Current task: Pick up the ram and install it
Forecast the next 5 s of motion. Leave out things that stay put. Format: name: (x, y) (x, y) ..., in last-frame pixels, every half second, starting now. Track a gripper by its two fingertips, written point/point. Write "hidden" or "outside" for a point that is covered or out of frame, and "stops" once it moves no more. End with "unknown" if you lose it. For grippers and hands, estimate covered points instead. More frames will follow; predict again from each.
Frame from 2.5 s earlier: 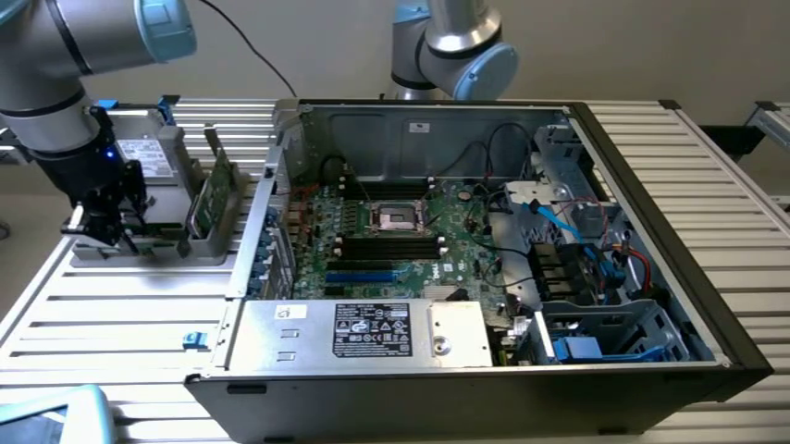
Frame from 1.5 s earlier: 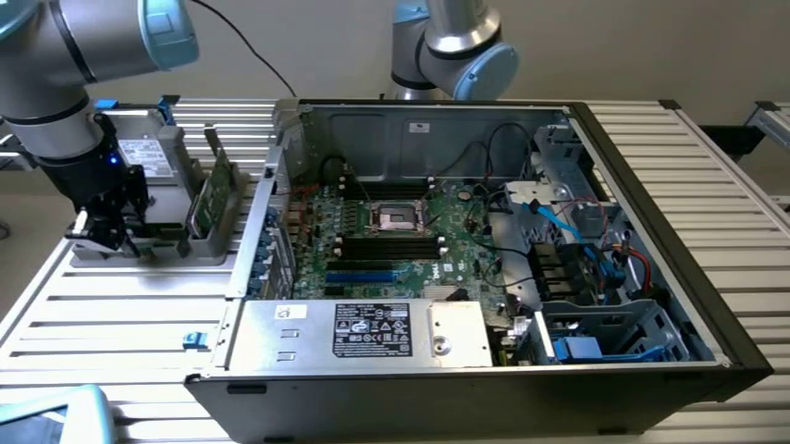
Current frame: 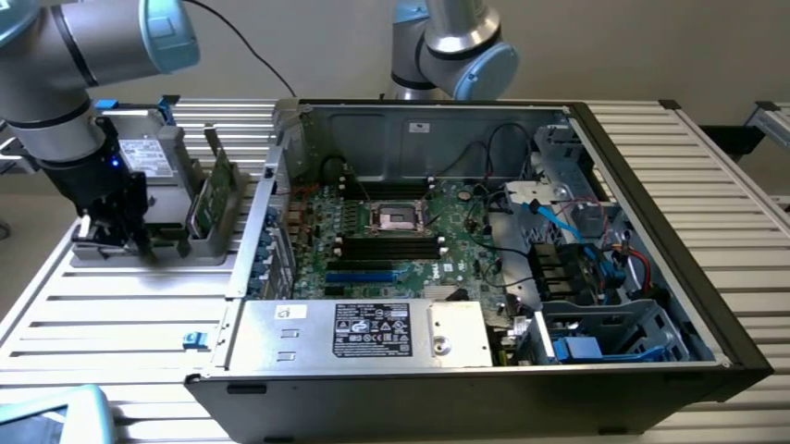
green RAM stick: (128, 249) (128, 248) (127, 246) (125, 242) (122, 237) (118, 229) (114, 222) (108, 216) (102, 210) (88, 201) (77, 192)
gripper: (142, 244)/(136, 253) (140, 246)/(139, 249) (139, 244)/(137, 247) (136, 241)/(135, 244) (133, 235)/(131, 238) (129, 228)/(128, 231) (125, 219)/(123, 222) (120, 212)/(118, 215) (113, 207)/(111, 210) (103, 199)/(100, 202) (91, 190)/(88, 193)

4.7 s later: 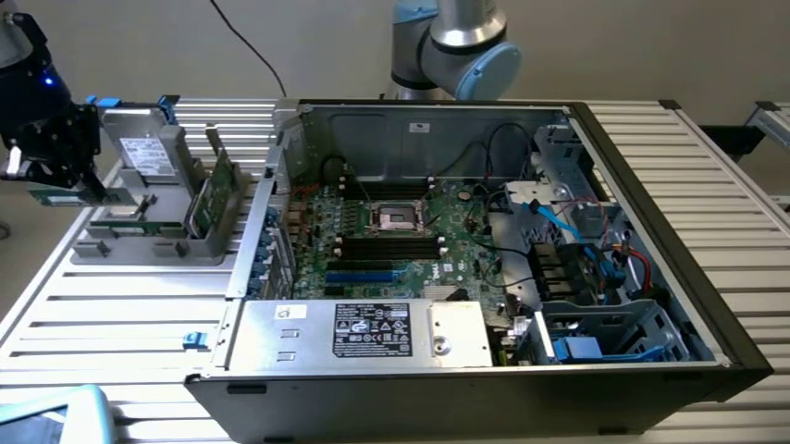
green RAM stick: (83, 197) (73, 188) (70, 178) (76, 168) (82, 157) (88, 146) (94, 136) (115, 134) (136, 133) (157, 132) (178, 131)
gripper: (98, 196)/(95, 199) (87, 186)/(84, 190) (81, 175)/(78, 178) (80, 163)/(77, 166) (84, 151)/(82, 154) (93, 141)/(90, 144) (109, 135)/(106, 138) (129, 132)/(126, 135) (149, 129)/(147, 133) (170, 129)/(168, 132) (191, 128)/(189, 131)

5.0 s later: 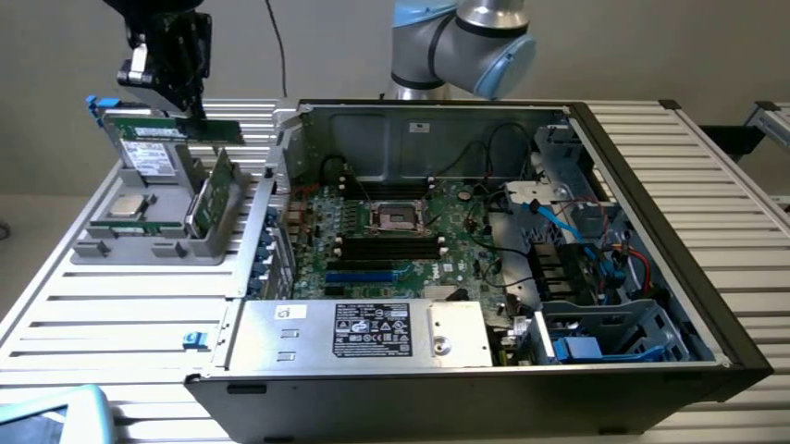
green RAM stick: (178, 131) (200, 131) (223, 130) (245, 130) (267, 130) (291, 132) (314, 134) (331, 136) (342, 139) (352, 141) (366, 142)
gripper: (191, 128)/(189, 131) (213, 128)/(212, 131) (236, 128)/(234, 131) (258, 127)/(257, 130) (280, 127)/(279, 130) (304, 128)/(303, 131) (327, 132)/(326, 135) (345, 134)/(345, 137) (358, 136)/(357, 140) (365, 139)/(365, 142) (380, 139)/(379, 142)

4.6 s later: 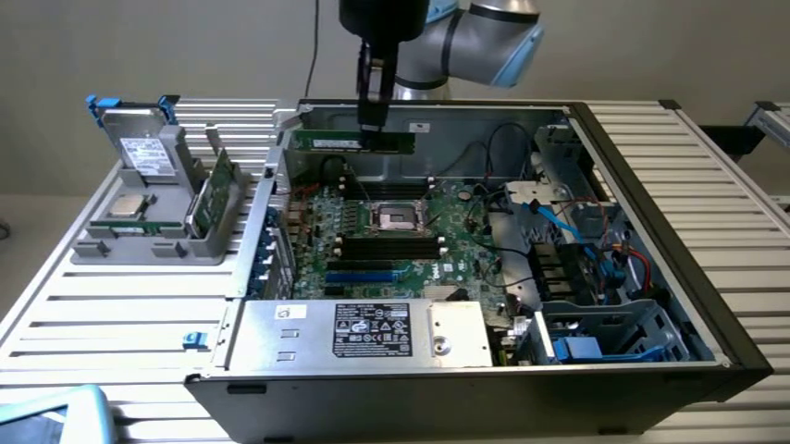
green RAM stick: (354, 142) (369, 142) (382, 142) (389, 142) (389, 141) (390, 141) stops
gripper: (368, 139)/(368, 142) (382, 139)/(382, 142) (399, 139)/(399, 142) (405, 139)/(405, 142) (405, 139)/(405, 142) (405, 139)/(405, 142) (405, 137)/(405, 140) stops

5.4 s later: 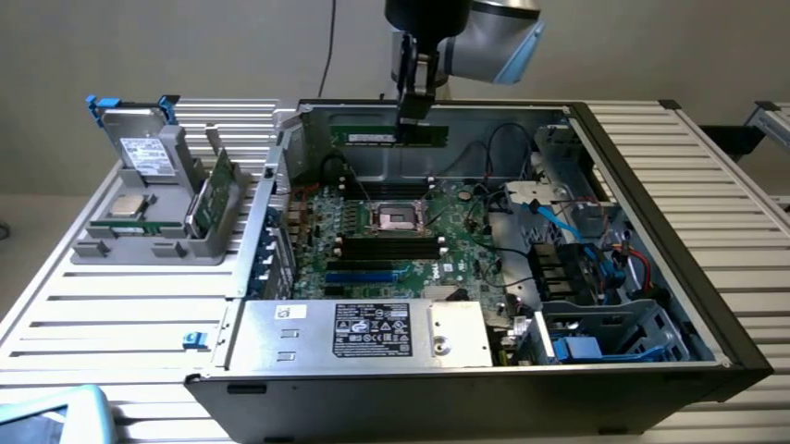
green RAM stick: (389, 136) (388, 140) (387, 145) (387, 149) (386, 153) (386, 158) (387, 163) (390, 167) (391, 171) (391, 176) (391, 181)
gripper: (404, 133)/(404, 136) (403, 136)/(403, 139) (402, 140)/(402, 143) (402, 143)/(402, 146) (401, 149)/(402, 152) (401, 156)/(401, 159) (402, 160)/(402, 163) (404, 163)/(405, 166) (406, 168)/(406, 171) (406, 172)/(406, 175) (406, 179)/(406, 182)

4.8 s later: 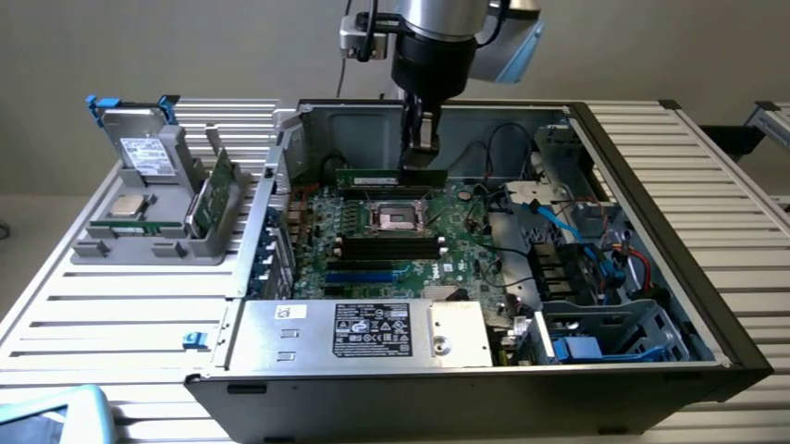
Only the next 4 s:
green RAM stick: (391, 179) (391, 185) (391, 191) (391, 196) (391, 199) (391, 202) (391, 206) (390, 209) (390, 213)
gripper: (406, 176)/(406, 179) (406, 182)/(406, 185) (405, 188)/(406, 191) (405, 194)/(405, 197) (405, 197)/(405, 200) (404, 200)/(404, 203) (404, 204)/(404, 207) (404, 207)/(404, 210) (403, 211)/(404, 214)

